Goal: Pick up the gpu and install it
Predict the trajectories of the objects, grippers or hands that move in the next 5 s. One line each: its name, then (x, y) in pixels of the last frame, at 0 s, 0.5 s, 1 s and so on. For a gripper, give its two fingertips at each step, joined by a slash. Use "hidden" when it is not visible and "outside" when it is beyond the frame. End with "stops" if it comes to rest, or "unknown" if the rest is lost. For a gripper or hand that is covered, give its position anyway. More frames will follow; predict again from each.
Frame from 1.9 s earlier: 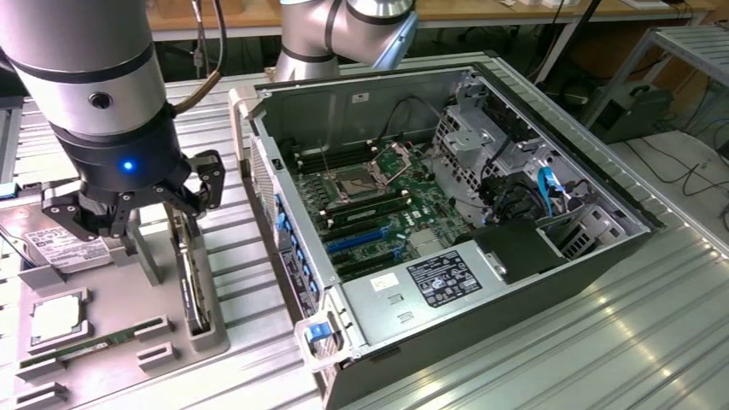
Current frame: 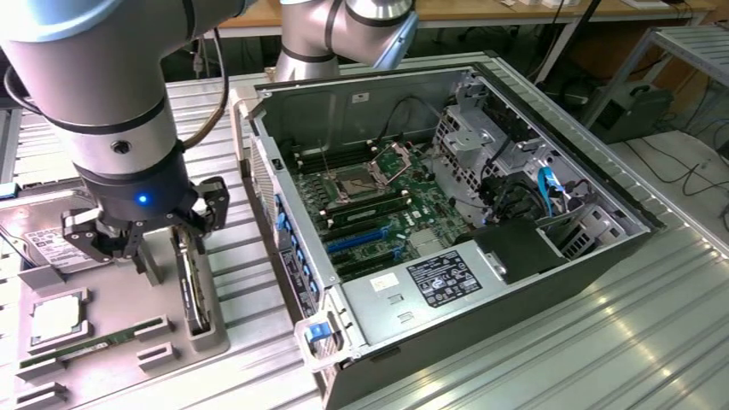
graphics card: (189, 277) (189, 277) (189, 277) (189, 277) (189, 277) (189, 277) (189, 277) (189, 277) (186, 272) (181, 264) (179, 260)
gripper: (199, 249)/(146, 266) (201, 254)/(149, 271) (202, 260)/(150, 276) (203, 264)/(153, 280) (207, 267)/(158, 283) (210, 270)/(162, 285) (212, 275)/(164, 289) (202, 279)/(177, 287) (203, 279)/(179, 287) (193, 266)/(177, 271) (191, 260)/(174, 265)

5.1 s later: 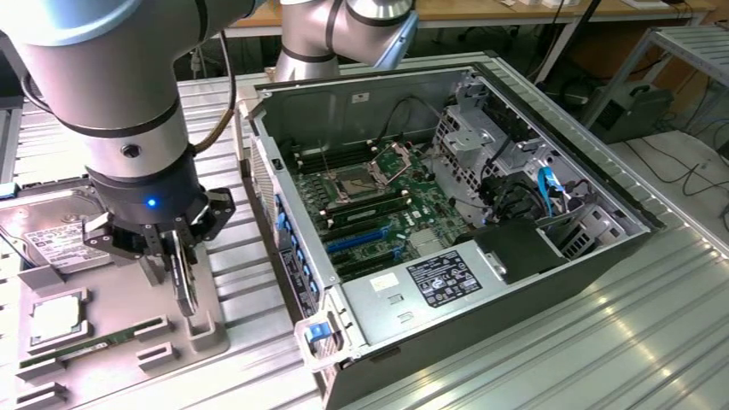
graphics card: (179, 260) (177, 256) (176, 253) (174, 249) (171, 244) (169, 239) (167, 236) (164, 228) (161, 220) (157, 213) (154, 205)
gripper: (191, 259)/(173, 264) (190, 256)/(172, 261) (189, 253)/(171, 258) (187, 249)/(169, 254) (185, 244)/(167, 249) (183, 239)/(164, 244) (182, 235)/(162, 239) (179, 228)/(160, 233) (177, 221)/(157, 226) (174, 213)/(153, 218) (170, 203)/(148, 208)

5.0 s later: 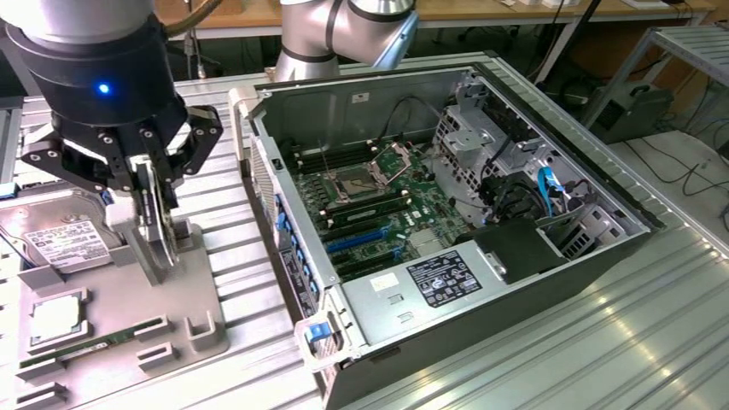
graphics card: (154, 205) (150, 194) (144, 183) (138, 172) (131, 158) (127, 152) (127, 150) (132, 149) (140, 148) (148, 147) (157, 145)
gripper: (170, 203)/(148, 208) (166, 193)/(144, 198) (162, 181)/(138, 186) (158, 171)/(134, 175) (153, 157)/(127, 161) (148, 145)/(122, 149) (148, 144)/(122, 148) (153, 144)/(127, 148) (158, 143)/(132, 147) (166, 142)/(140, 147) (175, 141)/(150, 145)

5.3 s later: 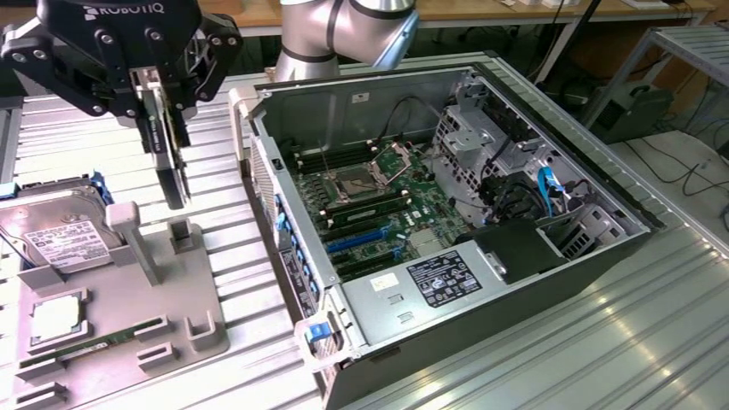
graphics card: (163, 145) (171, 143) (178, 141) (186, 141) (194, 140) (202, 139) (209, 138) (219, 137) (229, 135) (238, 134) (248, 132)
gripper: (180, 140)/(155, 144) (187, 139)/(163, 144) (193, 139)/(169, 143) (199, 139)/(176, 143) (206, 138)/(182, 143) (213, 138)/(190, 142) (220, 137)/(197, 141) (228, 136)/(206, 140) (238, 135)/(216, 139) (245, 134)/(224, 138) (254, 132)/(233, 136)

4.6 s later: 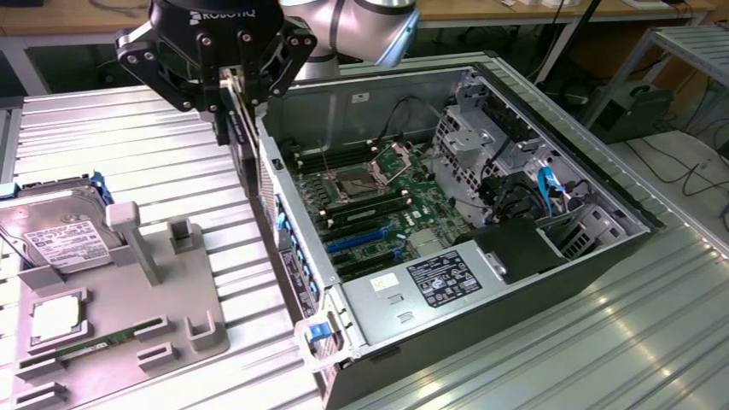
graphics card: (240, 133) (250, 132) (260, 130) (270, 129) (282, 128) (294, 126) (305, 125) (315, 123) (325, 122) (335, 120) (343, 120)
gripper: (247, 134)/(226, 138) (256, 132)/(235, 136) (264, 131)/(243, 135) (274, 129)/(254, 133) (289, 127)/(269, 131) (299, 125)/(280, 129) (308, 124)/(289, 127) (317, 122)/(298, 126) (325, 121)/(307, 125) (333, 120)/(316, 123) (341, 118)/(324, 122)

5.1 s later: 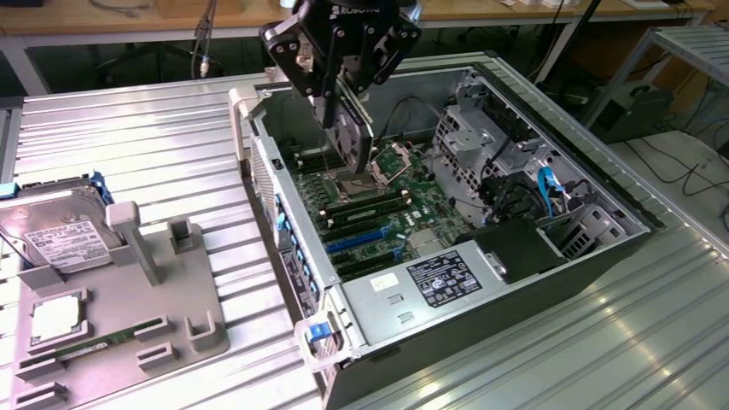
graphics card: (345, 120) (355, 118) (364, 117) (374, 115) (382, 113) (390, 112) (399, 111) (409, 109) (418, 108) (428, 107) (433, 106)
gripper: (343, 118)/(325, 122) (351, 117)/(334, 120) (361, 115)/(344, 119) (371, 113)/(355, 116) (378, 112)/(362, 115) (386, 110)/(371, 113) (396, 109)/(381, 112) (405, 107)/(390, 110) (412, 106)/(398, 109) (421, 105)/(407, 108) (430, 103)/(416, 106)

